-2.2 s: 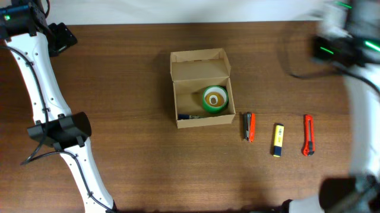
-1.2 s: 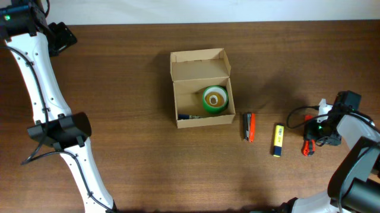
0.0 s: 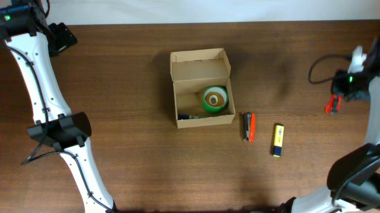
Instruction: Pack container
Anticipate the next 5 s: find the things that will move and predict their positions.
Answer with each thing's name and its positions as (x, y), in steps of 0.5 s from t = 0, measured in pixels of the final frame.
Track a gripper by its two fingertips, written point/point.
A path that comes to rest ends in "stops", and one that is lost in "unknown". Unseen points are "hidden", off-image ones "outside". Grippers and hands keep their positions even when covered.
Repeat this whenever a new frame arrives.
red utility knife: (339, 94) (256, 78) (216, 83) (205, 101) (200, 111) stops
yellow highlighter with blue cap: (278, 140) (278, 140) hidden hidden hidden hidden (278, 140) (278, 140) (278, 140) (276, 140) (292, 95)
robot's right gripper: (335, 88)/(337, 88) (242, 61)/(243, 59) (207, 90)/(207, 89) (203, 101)/(203, 99) (199, 112)/(199, 109) (198, 109)/(200, 98) (228, 47)/(242, 37) (289, 113)/(316, 115) (268, 138)/(288, 141) (273, 141)/(276, 141) (285, 110)/(287, 111)

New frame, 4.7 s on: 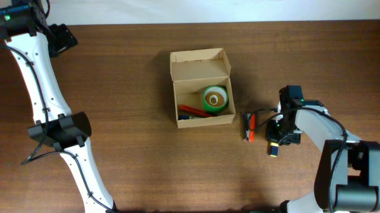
yellow highlighter with blue cap: (275, 140) (303, 65) (238, 67) (213, 92) (207, 104) (203, 109) (202, 113) stops
robot's right gripper: (274, 141)/(276, 141) (301, 64)/(303, 64) (227, 62)/(228, 60) (211, 96)/(211, 94) (206, 104)/(206, 103) (202, 114)/(203, 105) (199, 99)/(203, 85) (277, 40)/(284, 37) (281, 93)/(289, 93) (251, 125)/(265, 126) (245, 127)/(265, 128)

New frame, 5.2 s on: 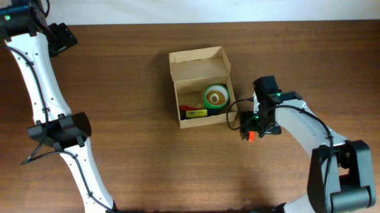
red and black stapler: (249, 127) (249, 127) (250, 127) (251, 127) (251, 126) (251, 126) (258, 106) (270, 74) (236, 75) (211, 100) (206, 109)
robot's right gripper: (242, 129)/(264, 129) (241, 129)/(262, 129) (247, 131)/(255, 130) (249, 130)/(253, 130) (247, 129)/(255, 129) (250, 130)/(253, 130) (254, 128)/(256, 128) (270, 84)/(272, 84) (236, 73)/(237, 71) (212, 107)/(212, 105) (209, 115)/(209, 106)

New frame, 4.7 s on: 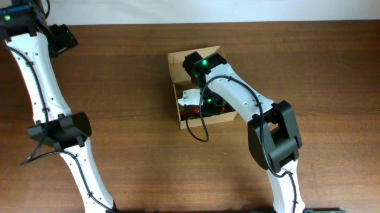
red and black stapler: (208, 109) (204, 109) (203, 109) (203, 109) (203, 109) (200, 109) (196, 109) stops
robot's left gripper: (43, 63)/(71, 46) (45, 62)/(73, 45) (77, 51)/(103, 43) (127, 46)/(154, 46) (112, 45)/(140, 44) (107, 43)/(135, 42) (105, 43)/(134, 42) (108, 31)/(129, 26) (121, 49)/(121, 49) (143, 59)/(143, 59) (160, 73)/(160, 73)
robot's right gripper: (213, 113)/(213, 111) (206, 108)/(208, 90) (223, 62)/(240, 45) (289, 52)/(294, 53) (268, 94)/(268, 94) (234, 108)/(234, 108) (230, 108)/(231, 108) (272, 65)/(272, 65) (266, 69)/(266, 69) (257, 79)/(257, 79) (239, 80)/(239, 80)

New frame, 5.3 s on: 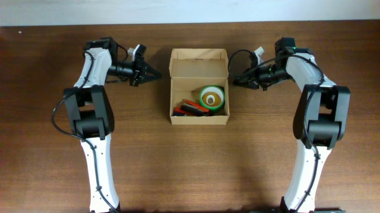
cardboard box with hinged lid: (199, 87) (199, 87) (199, 86) (199, 83) (198, 80) (198, 85) (199, 99) stops
robot's left gripper: (163, 75)/(163, 75) (169, 77)/(169, 77) (171, 71)/(171, 71) (177, 69)/(177, 69) (176, 49)/(176, 49) (173, 51)/(173, 51) (196, 69)/(196, 69) (168, 47)/(168, 47) (153, 82)/(153, 82) (168, 106)/(169, 106) (168, 109)/(169, 109)
robot's right gripper: (234, 82)/(234, 82) (233, 75)/(233, 75) (230, 74)/(230, 74) (221, 71)/(221, 71) (221, 59)/(221, 59) (227, 59)/(227, 59) (230, 75)/(230, 75) (238, 86)/(238, 86) (241, 94)/(241, 94) (236, 104)/(236, 104) (228, 106)/(228, 106)

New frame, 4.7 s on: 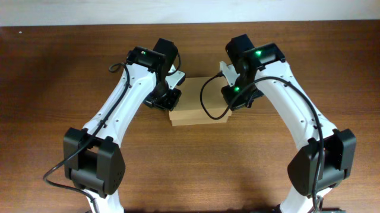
robot's left gripper: (168, 109)/(169, 109) (169, 109)/(170, 109) (168, 115)/(169, 115) (150, 67)/(155, 68) (61, 51)/(82, 48) (49, 53)/(84, 46) stops
robot's right gripper: (233, 105)/(233, 105) (226, 110)/(226, 110) (226, 113)/(226, 113) (230, 74)/(230, 74) (308, 45)/(311, 45) (290, 48)/(322, 50) (290, 48)/(322, 51) (301, 16)/(336, 18) (289, 97)/(325, 96) (275, 123)/(307, 121) (267, 126)/(298, 123)

